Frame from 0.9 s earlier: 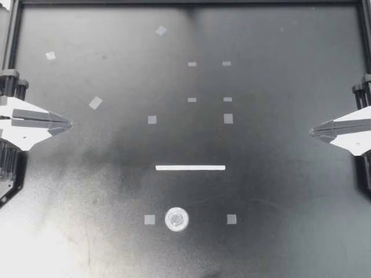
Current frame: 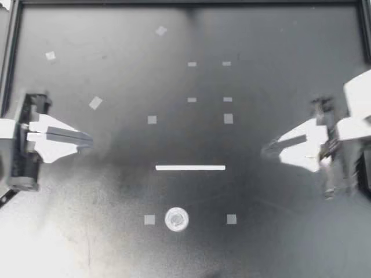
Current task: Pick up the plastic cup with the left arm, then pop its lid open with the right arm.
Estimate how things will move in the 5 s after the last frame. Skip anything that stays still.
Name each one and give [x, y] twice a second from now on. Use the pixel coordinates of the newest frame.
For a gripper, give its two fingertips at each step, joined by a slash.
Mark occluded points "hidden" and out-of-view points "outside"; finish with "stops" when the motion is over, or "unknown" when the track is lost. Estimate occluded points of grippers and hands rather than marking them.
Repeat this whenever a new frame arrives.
clear plastic lid: [177, 220] [177, 220] [177, 220] [177, 220] [177, 220] [177, 220] [177, 220] [184, 221] [186, 222] [186, 222] [185, 215]
robot's left gripper: [87, 141]/[87, 141] [117, 170]/[117, 170] [143, 202]/[143, 202] [150, 195]/[144, 220] [156, 201]/[151, 226] [163, 206]/[158, 230] [167, 209]/[163, 233] [171, 210]/[167, 234] [175, 212]/[172, 235] [175, 217]/[174, 231] [174, 214]/[172, 226]
robot's right gripper: [269, 150]/[269, 150] [229, 192]/[229, 192] [205, 216]/[205, 216] [191, 221]/[191, 221] [187, 216]/[187, 216] [186, 215]/[186, 215] [188, 215]/[188, 215] [191, 216]/[191, 216] [192, 216]/[192, 216] [193, 216]/[193, 216] [209, 207]/[209, 206]

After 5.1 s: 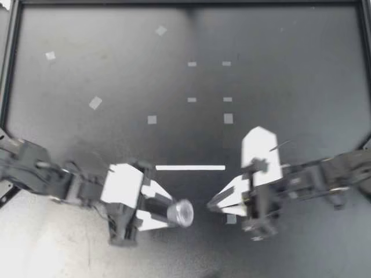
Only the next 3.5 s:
clear plastic cup: [180, 213] [171, 171] [177, 171] [179, 174] stops
clear plastic lid: [185, 213] [172, 171] [177, 170] [163, 205] [130, 273] [119, 277] stops
robot's left gripper: [174, 203]/[172, 216] [164, 164]/[164, 178] [171, 167]/[171, 181] [177, 171]/[177, 185] stops
robot's right gripper: [217, 202]/[217, 200] [213, 182]/[206, 174] [204, 178]/[194, 172] [220, 181]/[202, 168] [236, 192]/[221, 151] [227, 199]/[218, 153] stops

